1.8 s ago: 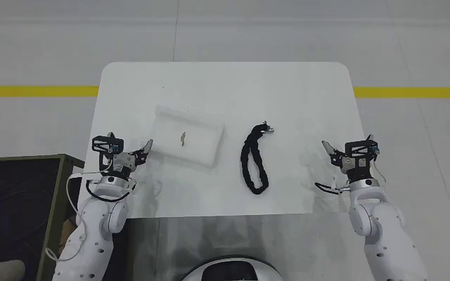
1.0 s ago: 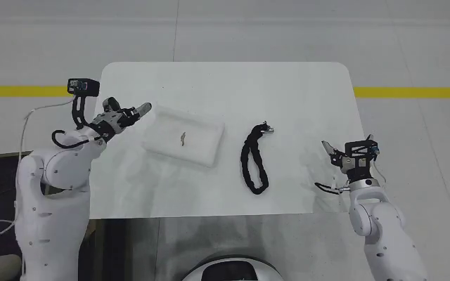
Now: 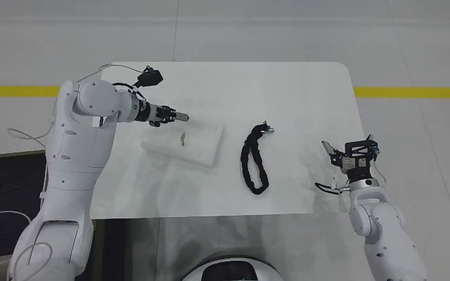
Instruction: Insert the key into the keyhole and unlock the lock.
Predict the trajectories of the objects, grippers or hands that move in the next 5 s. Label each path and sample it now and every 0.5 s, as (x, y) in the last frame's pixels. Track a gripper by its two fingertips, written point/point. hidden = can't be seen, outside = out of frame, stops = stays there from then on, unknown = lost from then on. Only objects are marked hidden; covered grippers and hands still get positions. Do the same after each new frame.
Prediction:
silver key: (183, 138) (183, 138) (183, 138) (183, 137) (184, 113) (186, 114) stops
robot's left gripper: (159, 118)/(189, 119) (172, 123)/(200, 135) (183, 135)/(189, 138) (182, 131)/(182, 132) (182, 109)/(182, 109) stops
robot's right gripper: (323, 142)/(370, 137) (323, 142)/(370, 137) (323, 142)/(370, 137) (323, 142)/(370, 137) (323, 142)/(370, 137) (323, 142)/(370, 137) (286, 148)/(326, 138) (244, 154)/(281, 151) (234, 143)/(271, 146) (250, 139)/(261, 140) (254, 141)/(255, 141)

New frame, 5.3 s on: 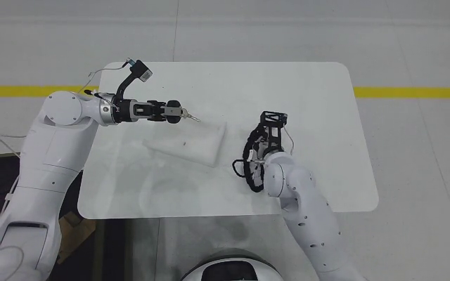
black chain lock with silver cylinder: (258, 157) (265, 157) stops
robot's right gripper: (262, 138)/(262, 138) (286, 149)/(286, 149) (286, 134)/(303, 144) (264, 146)/(293, 166) (246, 149)/(271, 171) (239, 118)/(262, 148) (241, 123)/(270, 149) (243, 126)/(270, 140) (251, 130)/(267, 137) (252, 139)/(252, 139) (254, 145)/(259, 147)

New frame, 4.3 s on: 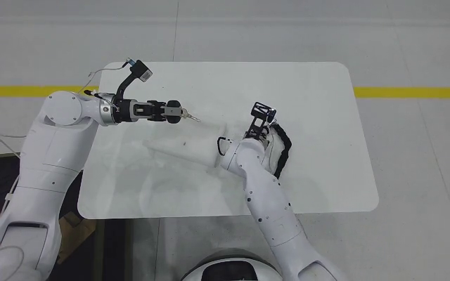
silver key: (188, 115) (188, 115) (188, 115) (188, 115) (188, 115) (188, 115) (188, 115) (188, 115) (188, 115) (192, 115) (200, 114)
black chain lock with silver cylinder: (268, 155) (267, 157) (266, 159) (265, 160) (265, 161) (265, 161) (262, 159) (255, 149) (259, 141) (260, 134) (259, 131)
robot's right gripper: (260, 134)/(260, 134) (256, 149)/(256, 149) (243, 134)/(268, 142) (243, 135)/(262, 138) (246, 137)/(263, 139) (255, 137)/(256, 137) (250, 132)/(251, 132) (249, 127)/(249, 128) (255, 128)/(255, 128) (278, 101)/(278, 101) (279, 96)/(278, 96)

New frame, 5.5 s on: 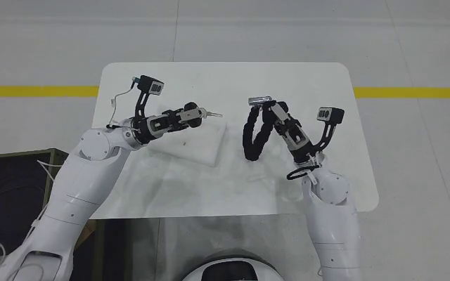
silver key: (209, 114) (208, 110) (215, 111) (218, 112) (218, 113) (219, 115) (220, 117) (221, 120) (221, 122) (216, 121) (211, 114)
black chain lock with silver cylinder: (258, 128) (259, 128) (249, 129) (244, 132) (244, 133) (244, 134) (243, 136) (242, 138) (240, 141) (244, 137) (249, 134)
robot's left gripper: (201, 111)/(201, 111) (200, 110)/(200, 110) (208, 110)/(208, 110) (210, 111)/(210, 111) (212, 113)/(211, 113) (212, 113)/(212, 113) (214, 116)/(214, 115) (216, 119)/(216, 119) (219, 122)/(219, 122) (218, 121)/(218, 121) (213, 119)/(213, 118)
robot's right gripper: (272, 105)/(271, 105) (272, 109)/(271, 109) (260, 111)/(260, 111) (255, 115)/(255, 115) (255, 117)/(255, 116) (255, 117)/(255, 117) (253, 119)/(253, 118) (249, 122)/(249, 122) (247, 126)/(247, 125) (251, 121)/(251, 121) (262, 113)/(262, 113)

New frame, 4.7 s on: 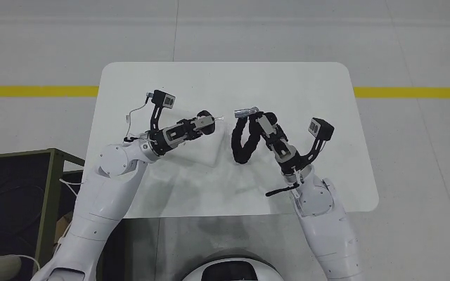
silver key: (214, 119) (210, 110) (206, 101) (202, 91) (204, 106) (206, 120) (207, 132) (210, 133) (212, 134) stops
black chain lock with silver cylinder: (247, 134) (250, 133) (253, 132) (257, 131) (253, 136) (250, 140) (247, 144) (244, 146) (241, 148) (238, 149) (236, 150)
robot's left gripper: (214, 118)/(214, 118) (195, 96)/(195, 96) (211, 110)/(211, 111) (205, 91)/(205, 92) (216, 115)/(216, 115) (205, 137)/(205, 137) (208, 134)/(208, 134) (213, 138)/(213, 138) stops
robot's right gripper: (259, 116)/(259, 116) (267, 110)/(267, 110) (271, 106)/(271, 106) (270, 107)/(270, 108) (271, 109)/(271, 110) (257, 122)/(257, 122) (252, 127)/(252, 127) (249, 129)/(249, 129) (248, 129)/(248, 129) (245, 131)/(245, 131) (241, 134)/(241, 134)

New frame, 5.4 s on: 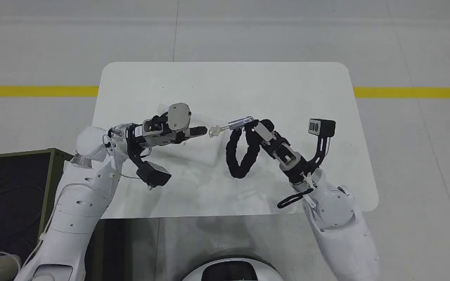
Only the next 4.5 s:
silver key: (218, 130) (222, 127) (222, 127) (225, 124) (225, 124) (224, 125) (224, 127) (225, 126) (228, 126) (230, 126)
black chain lock with silver cylinder: (243, 145) (250, 140) (250, 142) (252, 140) (250, 141) (251, 142) (249, 145) (249, 145) (253, 144) (256, 143)
robot's left gripper: (187, 114)/(206, 132) (161, 84)/(197, 130) (170, 72)/(174, 131) (182, 74)/(187, 94) (209, 123)/(191, 111) (221, 126)/(214, 122) (222, 126)/(222, 126) (223, 123)/(223, 123) (230, 128)/(230, 128) (233, 125)/(233, 125)
robot's right gripper: (254, 125)/(254, 125) (261, 121)/(261, 121) (260, 122)/(260, 122) (263, 120)/(263, 120) (262, 121)/(262, 121) (261, 122)/(261, 122) (259, 126)/(259, 126) (258, 127)/(258, 127) (266, 121)/(266, 121) (266, 123)/(266, 123)

